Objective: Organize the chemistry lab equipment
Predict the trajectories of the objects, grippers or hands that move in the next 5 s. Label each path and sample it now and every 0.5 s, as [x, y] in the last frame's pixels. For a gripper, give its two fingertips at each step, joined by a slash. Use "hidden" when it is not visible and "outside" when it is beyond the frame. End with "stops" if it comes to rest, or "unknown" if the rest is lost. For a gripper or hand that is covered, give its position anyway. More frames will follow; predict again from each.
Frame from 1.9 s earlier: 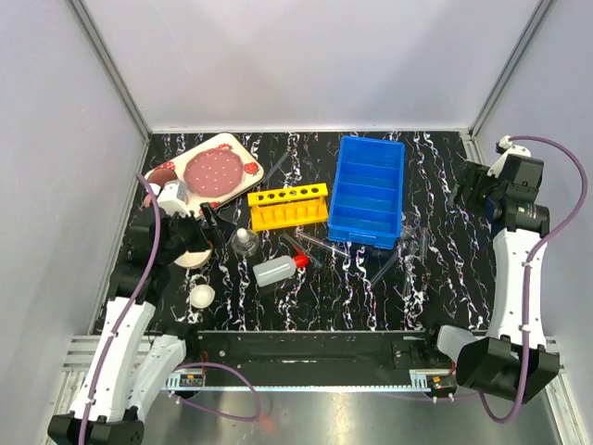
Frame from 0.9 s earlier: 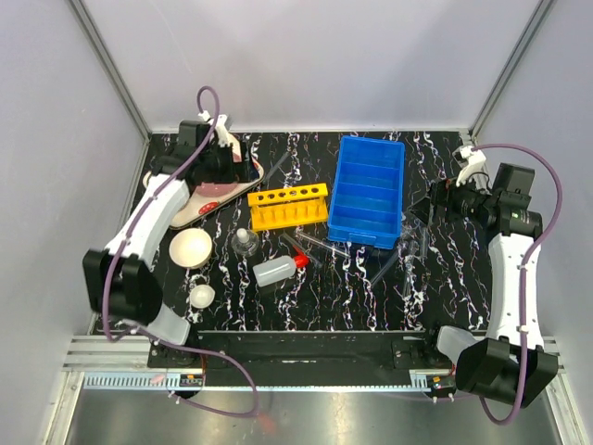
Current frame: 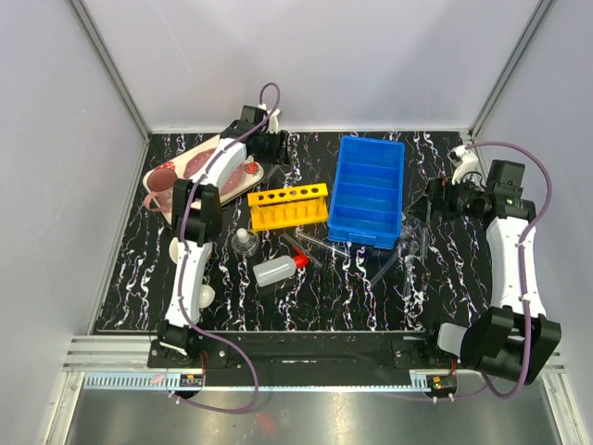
clear glass test tube: [276, 167] [276, 167] [276, 167] [276, 167] [292, 159] [324, 183] [358, 218] [364, 235] [365, 252] [367, 264] [367, 268]
robot's left gripper: [274, 161]/[288, 163] [271, 169]/[284, 170] [277, 174]/[286, 176] [283, 176]/[286, 177] [280, 142]/[283, 143] [321, 190]/[323, 189] [354, 227]/[355, 227] [361, 247]/[362, 246] [366, 259]/[367, 259] [366, 268]/[367, 268] [367, 271]/[368, 271]
robot's right gripper: [407, 210]/[429, 205] [407, 211]/[428, 206] [407, 211]/[429, 206] [407, 213]/[428, 208] [403, 215]/[421, 204] [391, 217]/[387, 180] [380, 255]/[364, 222] [384, 265]/[368, 232] [383, 260]/[367, 228] [384, 259]/[369, 236] [377, 250]/[372, 242]

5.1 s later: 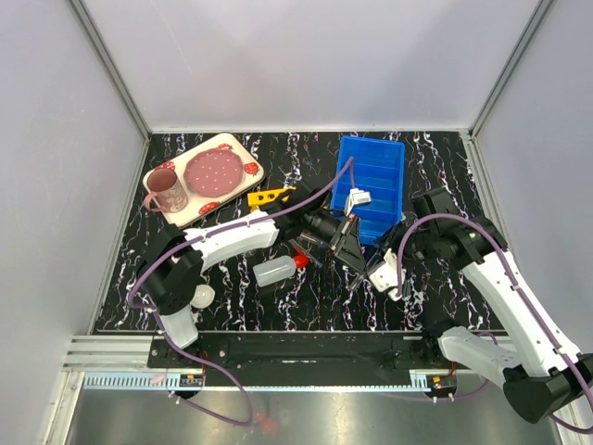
clear glass test tube: [367, 269] [360, 262] [352, 255] [340, 239] [338, 240] [328, 240] [292, 227] [256, 207] [254, 200] stops
robot's left gripper: [366, 272]/[367, 271] [357, 263]/[361, 261] [312, 227]/[319, 232] [318, 232]/[325, 231] [325, 223]/[333, 222] [327, 228]/[329, 228] [263, 205]/[266, 205] [249, 189]/[252, 189] [248, 181]/[251, 181] stops
robot's right gripper: [377, 249]/[373, 243] [378, 255]/[376, 251] [367, 260]/[367, 256] [349, 255]/[350, 251] [346, 257]/[346, 254] [346, 261]/[347, 257] [367, 249]/[378, 225] [384, 239]/[404, 217] [394, 247]/[416, 226] stops

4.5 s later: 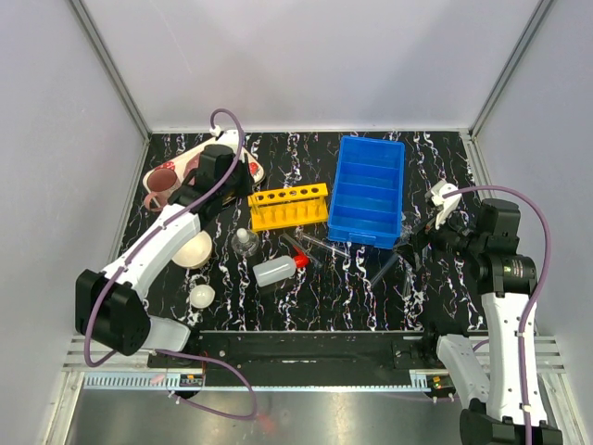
clear glass test tube: [252, 197] [253, 199] [254, 202] [256, 205] stops
robot's left gripper: [248, 180]/[252, 180] [249, 178]/[252, 178] [251, 182]/[255, 182] [256, 192]/[260, 193] [236, 191]/[262, 195] [194, 201]/[228, 200] [210, 228]/[240, 228] [224, 236]/[250, 235] [227, 237]/[252, 237] [225, 238]/[249, 240] [224, 243]/[248, 246]
robot's right gripper: [395, 246]/[417, 226] [394, 248]/[416, 228] [394, 248]/[416, 228] [394, 247]/[415, 228] [394, 250]/[413, 229] [392, 263]/[399, 235] [400, 270]/[411, 246] [416, 255]/[443, 248] [422, 240]/[433, 244] [420, 246]/[431, 251] [430, 250]/[436, 252]

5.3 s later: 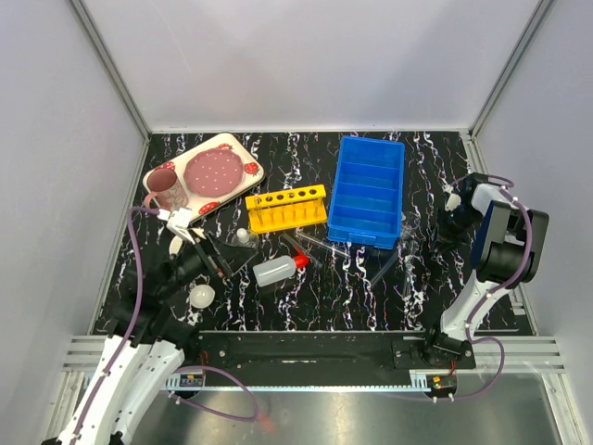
clear glass test tube: [435, 240] [424, 238] [390, 248] [385, 253] [383, 256] [383, 256] [323, 233] [282, 211] [275, 205] [274, 204] hidden
robot's left gripper: [240, 247]/[256, 248] [277, 244]/[284, 240] [336, 242]/[350, 239] [367, 245]/[381, 244] [376, 250]/[386, 250] [381, 252]/[384, 253] [331, 239]/[335, 240] [279, 197]/[284, 198] [273, 193]/[278, 195] [272, 196]/[277, 198] [272, 202]/[277, 204]
robot's right gripper: [433, 251]/[438, 252] [434, 227]/[439, 227] [390, 257]/[392, 253] [383, 266]/[385, 262] [384, 268]/[385, 264] [384, 269]/[385, 265] [383, 266]/[391, 248] [394, 249]/[410, 236] [398, 245]/[415, 232] stops

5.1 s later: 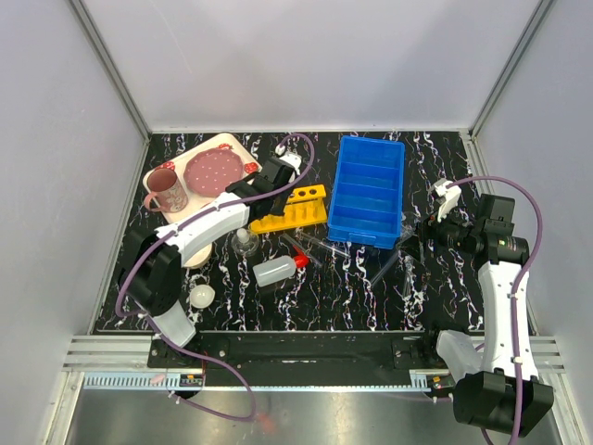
clear glass test tube: [408, 275] [408, 275] [408, 275] [408, 275] [408, 275] [408, 275] [408, 275] [413, 276] [422, 276] [432, 277] [429, 274]
robot's left gripper: [272, 202]/[277, 204] [269, 200]/[281, 205] [246, 184]/[279, 192] [242, 233]/[268, 237] [254, 240]/[276, 240] [254, 244]/[274, 245] [253, 244]/[274, 245] [253, 246]/[274, 246] [253, 246]/[274, 246] [253, 249]/[274, 249] [269, 253]/[286, 256]
robot's right gripper: [398, 244]/[416, 232] [398, 245]/[415, 232] [394, 263]/[404, 237] [403, 253]/[422, 238] [404, 261]/[423, 255] [409, 259]/[425, 254] [413, 262]/[430, 247] [404, 279]/[418, 267] [416, 276]/[423, 271] [431, 275]/[435, 273] [429, 275]/[433, 272]

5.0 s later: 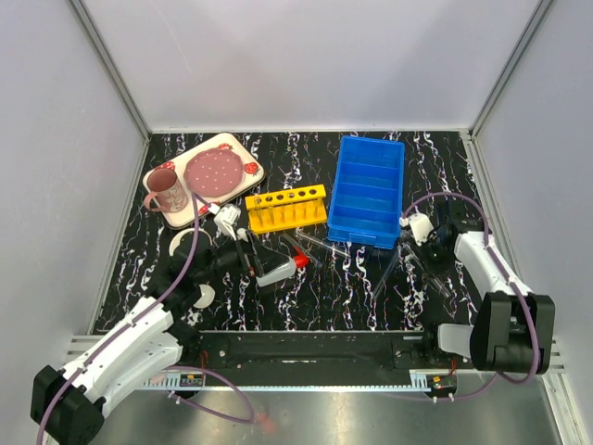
clear glass test tube: [429, 273] [409, 267] [398, 267] [395, 270] [395, 270] [387, 269] [344, 244] [287, 200] [280, 199] [280, 203] [280, 205]
robot's left gripper: [272, 253]/[288, 257] [316, 264]/[328, 264] [364, 251]/[378, 246] [373, 248]/[385, 246] [378, 248]/[387, 246] [380, 248]/[383, 248] [323, 221]/[327, 221] [282, 179]/[287, 180] [279, 178]/[284, 180] [278, 176]/[283, 177] [276, 174]/[281, 175]
robot's right gripper: [428, 275]/[431, 273] [414, 278]/[417, 274] [399, 275]/[401, 271] [394, 273]/[395, 269] [393, 273]/[394, 269] [391, 273]/[393, 268] [388, 261]/[404, 238] [393, 256]/[413, 236] stops

